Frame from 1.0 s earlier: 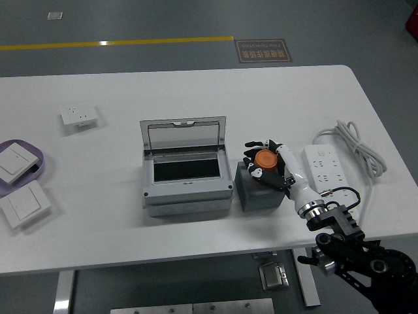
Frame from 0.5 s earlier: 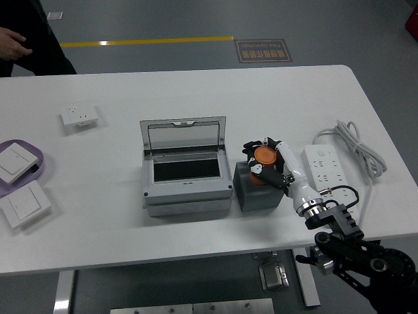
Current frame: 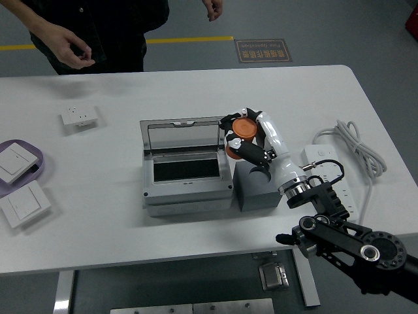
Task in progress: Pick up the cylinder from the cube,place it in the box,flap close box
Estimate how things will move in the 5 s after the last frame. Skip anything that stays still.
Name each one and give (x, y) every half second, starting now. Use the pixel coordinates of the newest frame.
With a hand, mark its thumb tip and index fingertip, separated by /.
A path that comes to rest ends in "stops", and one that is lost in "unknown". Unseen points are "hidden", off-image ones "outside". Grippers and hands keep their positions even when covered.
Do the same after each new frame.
orange cylinder: (240, 137) (176, 144) (181, 161) (183, 165) (182, 170) (181, 182) hidden hidden hidden hidden hidden
transparent box lid: (184, 135) (184, 135) (184, 136) (184, 136) (184, 135) (184, 136) (184, 136) (184, 136) (184, 139) (184, 156) (185, 174)
black and white robot hand: (228, 133)/(220, 123) (155, 152)/(145, 141) (162, 172)/(154, 153) (164, 176)/(157, 157) (159, 181)/(153, 158) (144, 166)/(148, 134) (151, 130)/(157, 107) (163, 115)/(168, 97) (168, 131)/(172, 115) (173, 147)/(176, 131) (186, 143)/(189, 127)
human hand on the left: (90, 54)/(94, 62) (149, 112)/(129, 145) (164, 118)/(140, 149) (163, 120)/(142, 151) (163, 120)/(142, 152) (163, 120)/(142, 152) (163, 119)/(142, 152) (163, 119)/(142, 152) (163, 120)/(142, 152) (160, 116)/(140, 146) (109, 72)/(91, 99)
human hand on the right: (210, 16)/(212, 20) (210, 110)/(233, 133) (207, 117)/(229, 145) (208, 118)/(229, 148) (206, 118)/(228, 148) (207, 118)/(227, 147) (208, 117)/(229, 147) (207, 118)/(227, 148) (209, 117)/(231, 145) (212, 119)/(236, 143) (170, 101)/(189, 117)

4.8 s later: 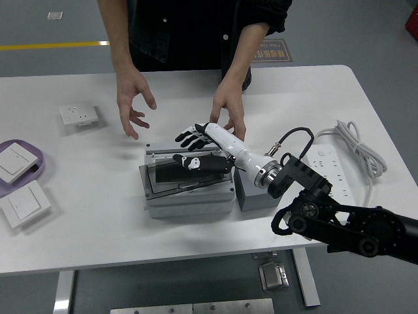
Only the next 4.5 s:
black and white robot hand: (173, 157)/(176, 140) (206, 121)/(210, 107) (274, 77)/(280, 66) (323, 64)/(328, 55) (364, 53)/(369, 46) (371, 52)/(378, 44) (373, 51)/(380, 44) (375, 49)/(381, 43) (372, 51)/(380, 43) (370, 52)/(378, 43)
human hand on the left: (155, 108)/(137, 138) (39, 18)/(22, 41) outside outside outside outside outside outside outside outside
human hand on the right: (212, 124)/(238, 145) (106, 65)/(116, 77) outside outside outside outside outside outside outside outside

